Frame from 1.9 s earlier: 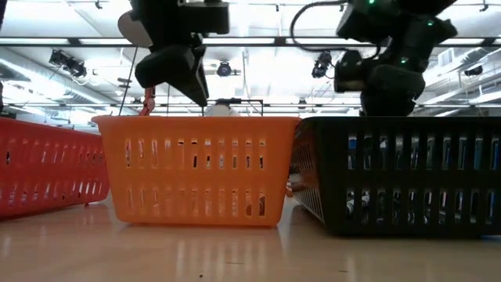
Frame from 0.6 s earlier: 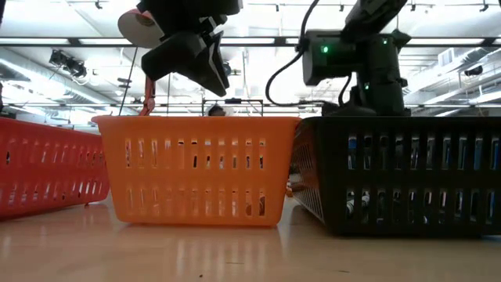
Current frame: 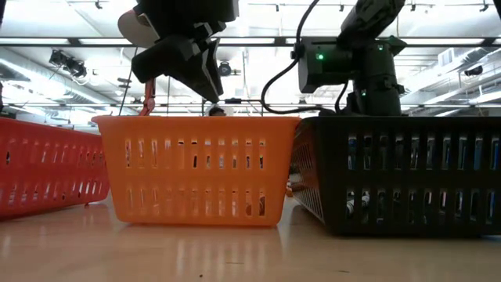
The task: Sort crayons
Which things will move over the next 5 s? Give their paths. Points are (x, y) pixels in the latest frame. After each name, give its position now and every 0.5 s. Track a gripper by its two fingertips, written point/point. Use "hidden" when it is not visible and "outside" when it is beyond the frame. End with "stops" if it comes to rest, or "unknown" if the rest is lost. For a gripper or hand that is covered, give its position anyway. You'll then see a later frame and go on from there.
gray marker: hidden hidden hidden (329, 103) (341, 109) hidden hidden hidden hidden hidden hidden
robot's left gripper: (223, 94)/(219, 101) (223, 95)/(219, 102) (202, 105)/(197, 111) (177, 121)/(172, 128) (166, 114)/(161, 121) (162, 110)/(158, 116) (169, 109)/(166, 115) (169, 109)/(166, 114) (174, 110)/(171, 116) (185, 109)/(184, 114) (184, 109)/(183, 114)
robot's right gripper: (387, 201)/(393, 200) (381, 194)/(383, 194) (338, 142)/(339, 143) (325, 95)/(322, 96) (346, 138)/(338, 136) (332, 120)/(320, 118) (310, 160)/(304, 156) (312, 179)/(307, 177) (320, 190)/(316, 189) (315, 189)/(315, 189) (311, 169)/(310, 169)

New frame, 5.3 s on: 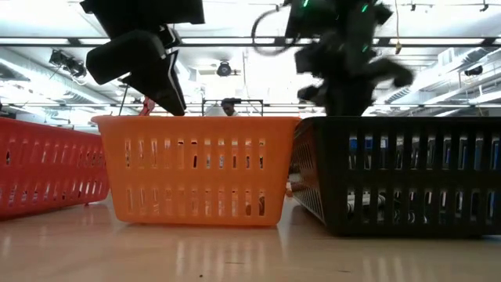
robot's left gripper: (185, 109)/(183, 115) (187, 109)/(185, 115) (193, 107)/(192, 112) (194, 107)/(193, 112) (196, 110)/(195, 115) stops
robot's right gripper: (337, 141)/(335, 141) (412, 91)/(409, 92) outside outside outside (472, 126)/(455, 119) (387, 133)/(373, 127) (334, 147)/(323, 143) (338, 169)/(328, 167) (343, 182)/(334, 179) (343, 187)/(336, 185)

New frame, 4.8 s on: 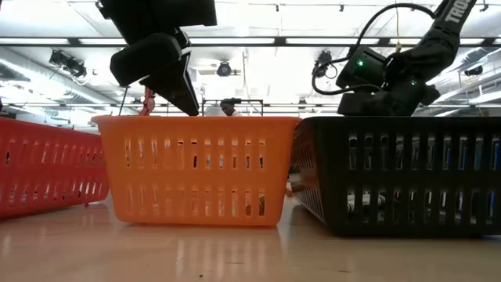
gray marker: hidden hidden hidden hidden hidden (358, 92) (361, 74) hidden hidden hidden hidden
robot's right gripper: (342, 186)/(335, 183) (347, 190)/(341, 188) (348, 191)/(347, 191) (335, 178)/(334, 178) (320, 143)/(318, 143) (354, 96)/(350, 96) (365, 65)/(360, 66) (352, 85)/(338, 87) (336, 158)/(329, 156) (343, 171)/(329, 167) (346, 177)/(334, 174)

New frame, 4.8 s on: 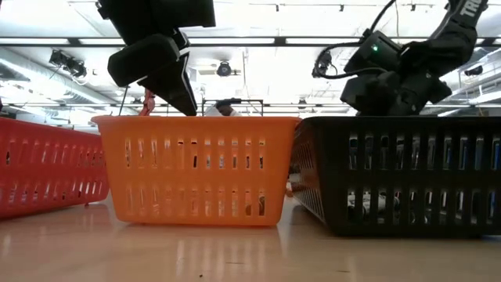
orange marker: hidden hidden hidden hidden hidden hidden (313, 79) (315, 56) (314, 50) (314, 54) (315, 57)
robot's left gripper: (196, 110)/(195, 115) (197, 109)/(196, 114) (198, 109)/(197, 114) (198, 109)/(197, 114) (198, 109)/(197, 114) (213, 105)/(214, 109) (251, 88)/(255, 89) (293, 61)/(297, 59) (301, 49)/(304, 46) (306, 41)/(309, 38) (306, 42)/(307, 41)
robot's right gripper: (348, 177)/(335, 174) (332, 164)/(321, 161) (317, 173)/(310, 170) (333, 187)/(326, 185) (336, 190)/(335, 190) (326, 164)/(325, 164) (310, 81)/(309, 82) (317, 49)/(316, 50) (313, 46)/(312, 47) (312, 52)/(311, 53) (313, 51)/(311, 52)

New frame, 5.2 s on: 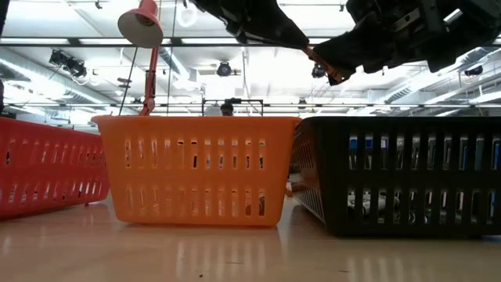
orange marker: (315, 57) (269, 46) (230, 73) (215, 118) hidden hidden hidden hidden hidden hidden hidden
robot's left gripper: (306, 43)/(307, 42) (270, 39)/(270, 37) (224, 51)/(223, 43) (212, 97)/(211, 90) (202, 139)/(202, 133) (219, 125)/(217, 105) (252, 108)/(251, 100) (258, 167)/(263, 166) (262, 189)/(267, 190) (259, 193)/(262, 194) (255, 191)/(255, 191)
robot's right gripper: (315, 48)/(311, 51) (332, 61)/(327, 65) (341, 90)/(335, 93) (337, 99)/(331, 102) (337, 91)/(331, 95) (338, 91)/(332, 94) (341, 95)/(334, 98) stops

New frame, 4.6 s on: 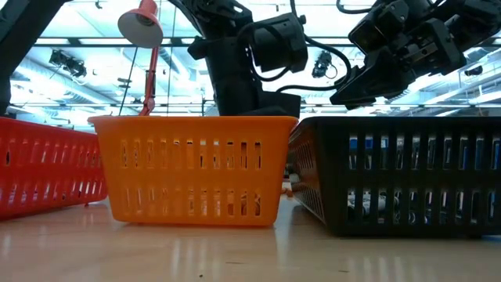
red marker: hidden hidden hidden (208, 88) (198, 74) (181, 60) (152, 40) (90, 12) (40, 9) (31, 59) (19, 105)
robot's left gripper: (259, 194)/(260, 194) (253, 184)/(253, 184) (248, 133)/(249, 133) (219, 90)/(220, 89) (205, 71)/(206, 70) (200, 68)/(201, 67) (172, 46)/(173, 45) (113, 21)/(114, 19) (53, 13)/(54, 11) (46, 63)/(48, 62) (27, 112)/(28, 112)
robot's right gripper: (338, 95)/(332, 98) (338, 96)/(332, 99) (338, 96)/(332, 99) (338, 95)/(332, 99) (338, 95)/(332, 98) (338, 96)/(332, 99) (340, 98)/(334, 102) (326, 73)/(321, 77) (310, 25)/(306, 29) stops

